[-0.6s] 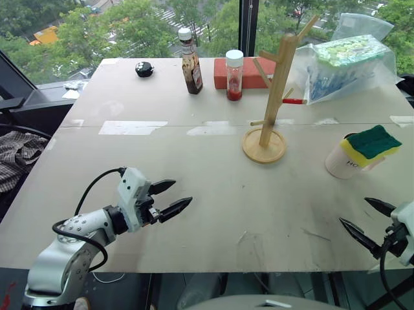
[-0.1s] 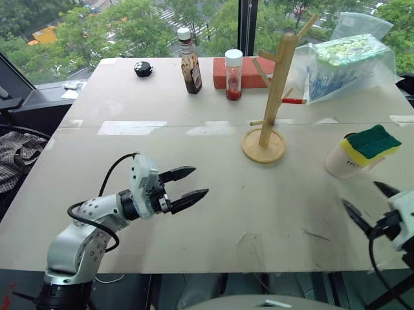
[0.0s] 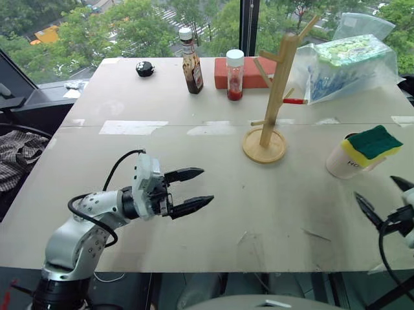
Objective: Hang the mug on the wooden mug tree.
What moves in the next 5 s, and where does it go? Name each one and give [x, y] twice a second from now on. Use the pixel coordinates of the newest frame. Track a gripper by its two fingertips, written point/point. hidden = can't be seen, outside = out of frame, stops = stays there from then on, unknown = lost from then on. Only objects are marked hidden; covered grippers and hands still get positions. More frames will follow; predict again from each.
green and yellow sponge: [371, 145] [368, 144] [366, 143] [387, 141] [409, 177] [403, 181] stops
pale pink mug: [350, 156] [349, 155] [347, 154] [349, 153] [345, 150] [343, 149] [343, 149] [340, 147] [334, 144] [309, 129] [283, 114]
left gripper: [204, 170]/[214, 196] [214, 164]/[223, 192] [223, 157]/[231, 187] [228, 154]/[237, 184] [241, 152]/[248, 183] [242, 150]/[248, 181] [239, 148]/[245, 179] [236, 158]/[242, 192] [228, 154]/[237, 187] [208, 146]/[220, 175] [197, 145]/[210, 172]
right gripper: [354, 192]/[390, 176] [349, 171]/[377, 157] [345, 150]/[364, 138] [374, 143]/[382, 137] [400, 179]/[407, 172] [379, 169]/[413, 160] [355, 161]/[385, 157] [349, 155]/[375, 150] [351, 146]/[358, 141] [329, 120]/[334, 113] [302, 100]/[307, 94]

